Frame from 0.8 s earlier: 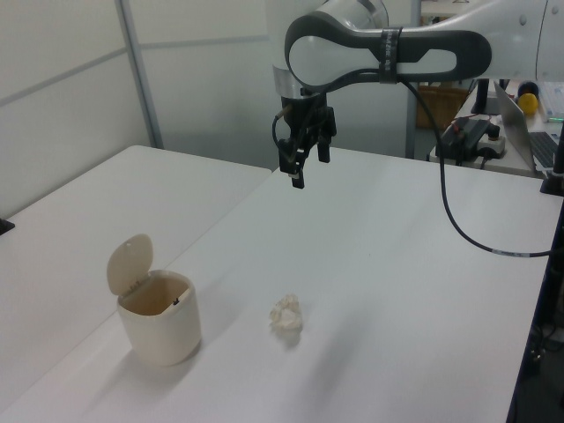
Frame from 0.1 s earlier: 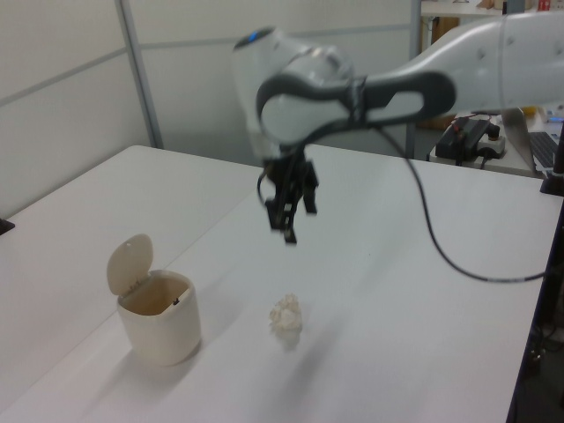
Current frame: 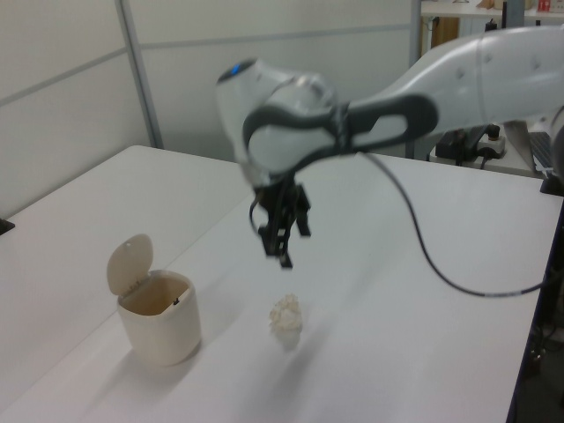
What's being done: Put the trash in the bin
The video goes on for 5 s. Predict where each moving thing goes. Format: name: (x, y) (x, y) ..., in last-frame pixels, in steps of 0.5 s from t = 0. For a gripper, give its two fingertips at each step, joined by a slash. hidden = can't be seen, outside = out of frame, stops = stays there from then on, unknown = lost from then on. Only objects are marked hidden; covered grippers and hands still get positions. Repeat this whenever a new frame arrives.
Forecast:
crumpled white paper: (285, 314) (285, 314) (285, 314) (280, 312) (259, 292) (205, 260) (176, 301) hidden hidden hidden hidden
gripper: (305, 237)/(288, 266) (307, 263)/(290, 292) (312, 282)/(300, 308) (295, 296)/(291, 305) (279, 280)/(278, 282) (221, 247)/(221, 248) (168, 256)/(164, 259) (194, 256)/(176, 274) (286, 217)/(260, 242) (344, 157)/(320, 180) (344, 158)/(319, 182)

